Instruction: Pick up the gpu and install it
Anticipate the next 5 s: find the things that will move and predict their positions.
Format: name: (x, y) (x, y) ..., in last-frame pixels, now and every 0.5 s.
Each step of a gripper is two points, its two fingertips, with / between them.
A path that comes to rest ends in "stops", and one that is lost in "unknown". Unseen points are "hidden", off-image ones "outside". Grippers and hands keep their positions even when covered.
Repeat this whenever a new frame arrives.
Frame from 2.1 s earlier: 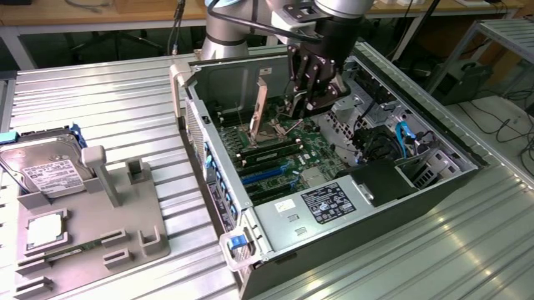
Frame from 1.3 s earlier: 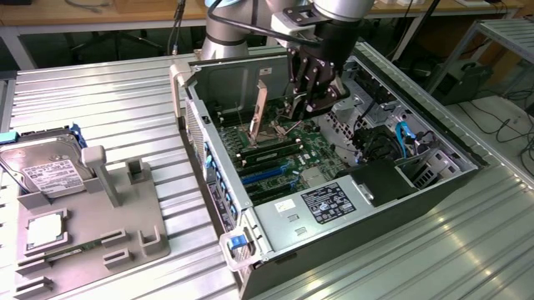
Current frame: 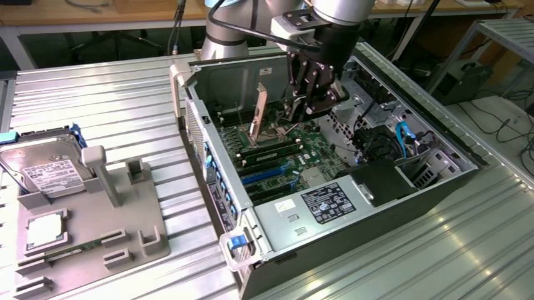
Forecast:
graphics card with metal bracket: (279, 122) (279, 123) (279, 124) (279, 124) (279, 125) (279, 126) (278, 127) (277, 128) (276, 129) stops
gripper: (298, 112)/(303, 119) (298, 113)/(303, 120) (297, 114)/(303, 121) (297, 114)/(303, 121) (297, 114)/(303, 121) (297, 114)/(302, 121) (296, 116)/(301, 123) (296, 117)/(301, 124) (295, 119)/(300, 125) (294, 120)/(299, 127) (295, 124)/(299, 131)

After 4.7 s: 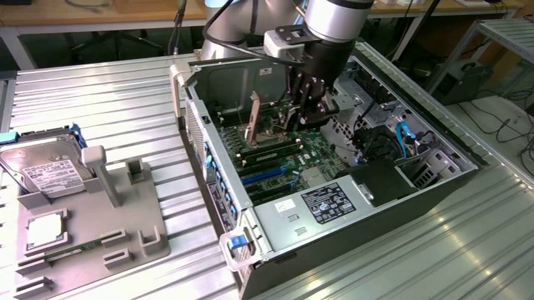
graphics card with metal bracket: (275, 132) (276, 135) (277, 137) (277, 140) (275, 142) (271, 147) (264, 158) (259, 168) stops
gripper: (294, 121)/(299, 128) (295, 125)/(300, 132) (295, 126)/(300, 133) (294, 128)/(300, 134) (292, 129)/(298, 136) (290, 135)/(295, 142) (281, 150)/(285, 157) (268, 161)/(272, 168) stops

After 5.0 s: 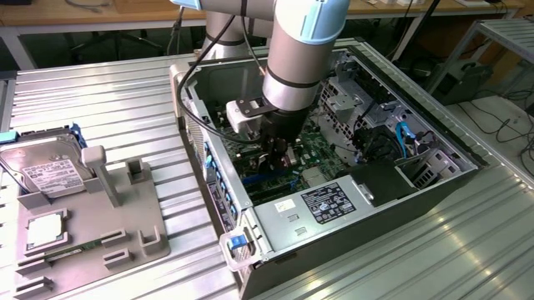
gripper: (266, 164)/(270, 171) (266, 164)/(270, 171) (266, 164)/(270, 172) (265, 166)/(269, 173) (264, 168)/(268, 175) (264, 169)/(268, 176) (263, 170)/(267, 177) (263, 170)/(267, 177) (264, 166)/(269, 176) (266, 160)/(272, 170) (268, 153)/(274, 163)

